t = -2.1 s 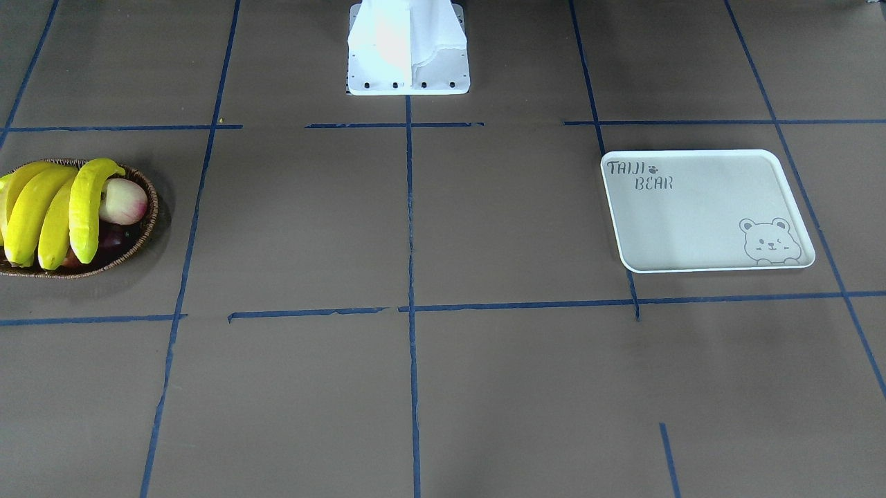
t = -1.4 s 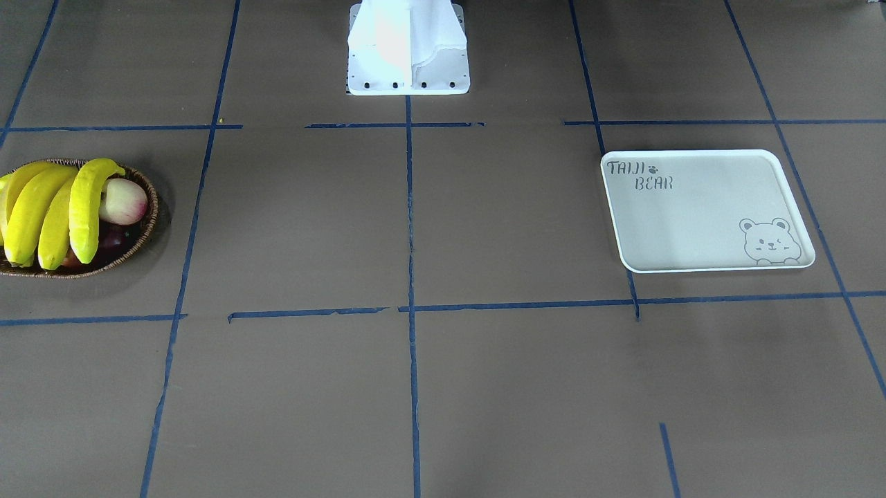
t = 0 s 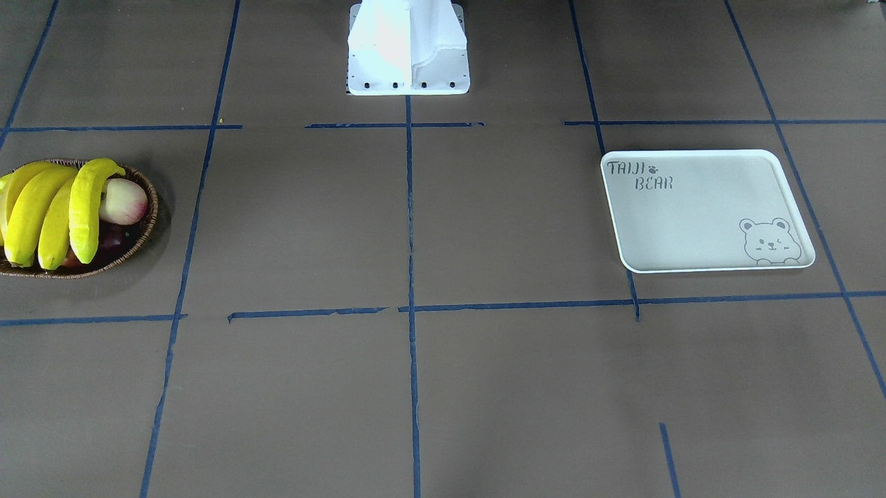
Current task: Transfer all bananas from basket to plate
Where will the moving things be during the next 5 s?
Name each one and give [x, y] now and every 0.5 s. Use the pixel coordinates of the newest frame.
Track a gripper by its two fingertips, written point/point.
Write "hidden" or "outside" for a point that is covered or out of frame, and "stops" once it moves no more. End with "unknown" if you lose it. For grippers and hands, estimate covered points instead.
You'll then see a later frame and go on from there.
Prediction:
bright yellow banana: [87, 208] [87, 208] [87, 208] [87, 208] [87, 208] [87, 208] [87, 208] [87, 208] [85, 209] [82, 210] [70, 200]
robot's right gripper: outside outside outside outside [17, 178]/outside [66, 167]/[15, 165] [103, 166]/[52, 163] [117, 171]/[65, 167] [114, 176]/[67, 172] [99, 181]/[80, 179] [79, 169]/[59, 168]

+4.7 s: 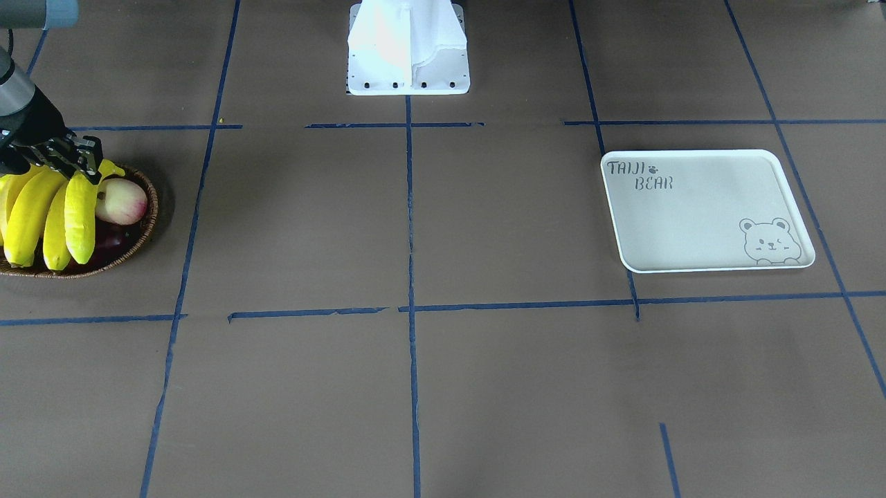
bright yellow banana: [82, 210] [64, 195] [118, 186] [222, 181] [306, 172] [344, 153] [383, 133] [414, 118] [415, 119] [415, 119] [463, 149]
robot's left gripper: outside outside outside/[880, 207] [807, 250]/[770, 246] [671, 245]/[641, 236] [551, 204]/[529, 189] [476, 154]/[452, 135] [428, 136]/[403, 117] [419, 133]/[397, 115] [413, 131]/[402, 122] [433, 150]/[422, 142]
robot's right gripper: [97, 180]/[78, 178] [71, 159]/[50, 158] [152, 176]/[133, 177] [252, 168]/[235, 169] [338, 128]/[321, 133] [406, 91]/[390, 99] [420, 82]/[404, 91] [424, 80]/[408, 89] [424, 81]/[408, 90] [431, 77]/[407, 91] [436, 65]/[394, 92]

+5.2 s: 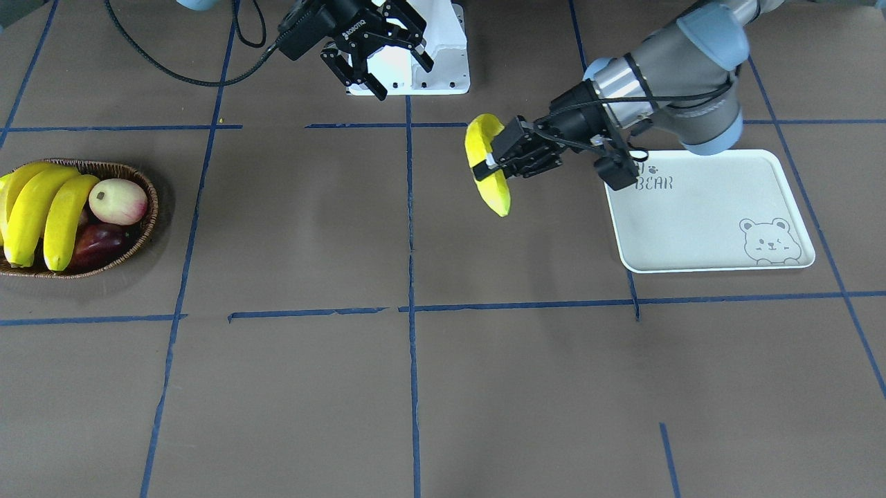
bright yellow banana: [487, 165] [579, 175] [671, 186] [763, 197] [766, 205] [758, 214] stops
robot's left gripper: [482, 179]/[472, 173] [634, 216]/[623, 213] [736, 221]/[723, 222] [777, 215]/[763, 218] [767, 218]/[753, 221] [776, 211]/[743, 215] [766, 207]/[728, 209] [758, 211]/[720, 212] [752, 216]/[715, 218] stops
robot's right gripper: [431, 69]/[388, 96] [389, 113]/[342, 130] [331, 161]/[277, 169] [309, 176]/[253, 181] [306, 177]/[250, 183] [300, 177]/[245, 182] [179, 185]/[119, 190] [43, 175]/outside [22, 172]/outside [32, 172]/outside [63, 176]/[16, 174]

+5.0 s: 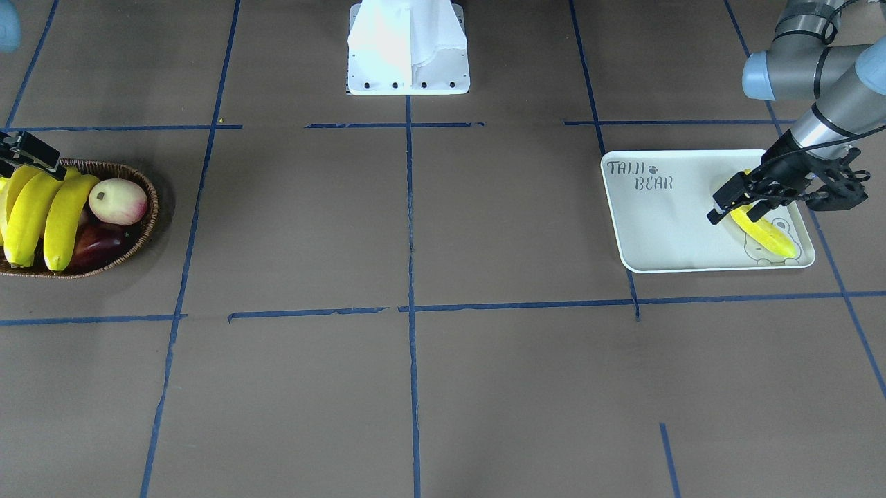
thick yellow banana: [30, 213] [30, 213] [30, 213] [30, 213] [29, 213] [27, 212] [25, 212] [22, 202] [27, 189] [149, 176] [270, 163]
robot's left gripper: [748, 220]/[711, 221] [746, 220]/[710, 221] [747, 219]/[710, 221] [746, 219]/[710, 221] [747, 219]/[710, 220] [747, 219]/[710, 220] [747, 219]/[710, 220] [747, 219]/[710, 220] [739, 221]/[703, 222] [695, 228]/[665, 229] [598, 204]/[572, 192]
robot's right gripper: [63, 175]/[15, 174] [61, 180]/[19, 178] [56, 185]/[15, 182] [59, 185]/[20, 183] [62, 186]/[24, 184] [57, 189]/[23, 186] [51, 186]/[30, 185] [21, 153]/outside [56, 164]/[33, 166] [219, 176]/[199, 178] [345, 137]/[328, 142]

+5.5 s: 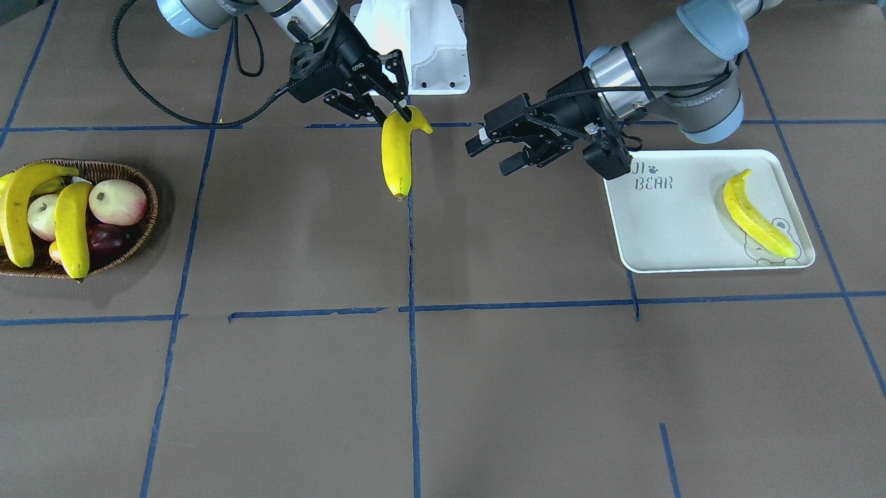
thick yellow banana: [399, 149] [406, 146] [413, 144] [426, 144] [464, 164] [503, 183] [585, 194] [662, 197] [703, 200] [723, 205] [721, 213]
robot's left gripper: [499, 170]/[468, 151] [455, 155]/[420, 138] [432, 147]/[396, 130] [421, 148]/[400, 138] [424, 156]/[410, 150] [474, 195]/[459, 194] [594, 214]/[579, 217] [668, 209]/[654, 214] [717, 211]/[702, 216] [744, 217]/[715, 227] [735, 214]/[693, 226]
robot's right gripper: [411, 118]/[393, 126] [429, 107]/[411, 117] [431, 104]/[413, 114] [432, 102]/[414, 112] [443, 88]/[400, 112] [423, 68]/[375, 92] [376, 94]/[323, 108] [296, 134]/[240, 144] [253, 155]/[194, 165] [228, 161]/[169, 170] [175, 167]/[114, 175]

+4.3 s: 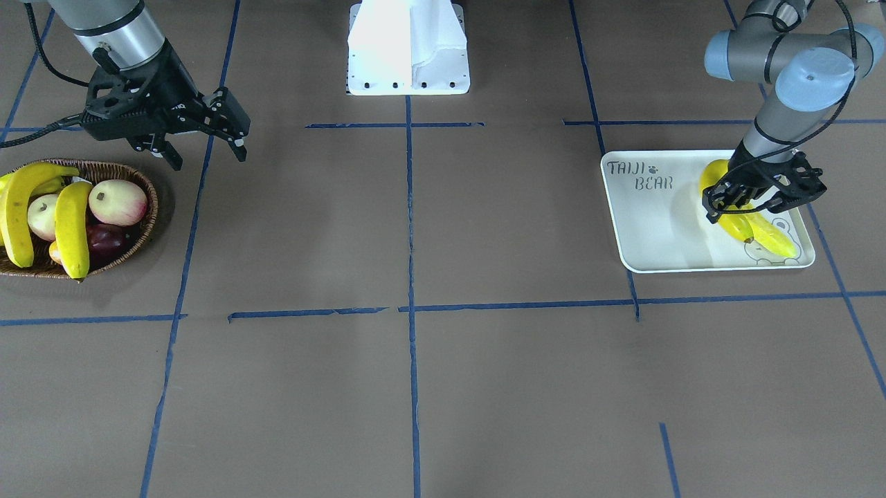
curved yellow banana: [19, 208] [19, 208] [19, 208] [19, 208] [19, 208] [19, 208] [19, 208] [18, 207] [12, 206] [49, 203] [130, 200]
robot's left gripper: [727, 215]/[710, 220] [748, 216]/[708, 230] [712, 210]/[671, 219] [687, 211]/[648, 219] [675, 211]/[637, 220] [661, 210]/[624, 219] [661, 210]/[623, 219] [661, 210]/[624, 219] [661, 210]/[624, 219] [661, 210]/[623, 219] [640, 212]/[602, 219]
robot's right gripper: [242, 158]/[183, 167] [210, 163]/[150, 171] [130, 167]/[67, 174] [64, 158]/[0, 164] [23, 157]/outside [13, 183]/outside [31, 187]/[0, 180] [45, 187]/[14, 181] [39, 190]/[24, 187] outside [54, 158]/[38, 165]

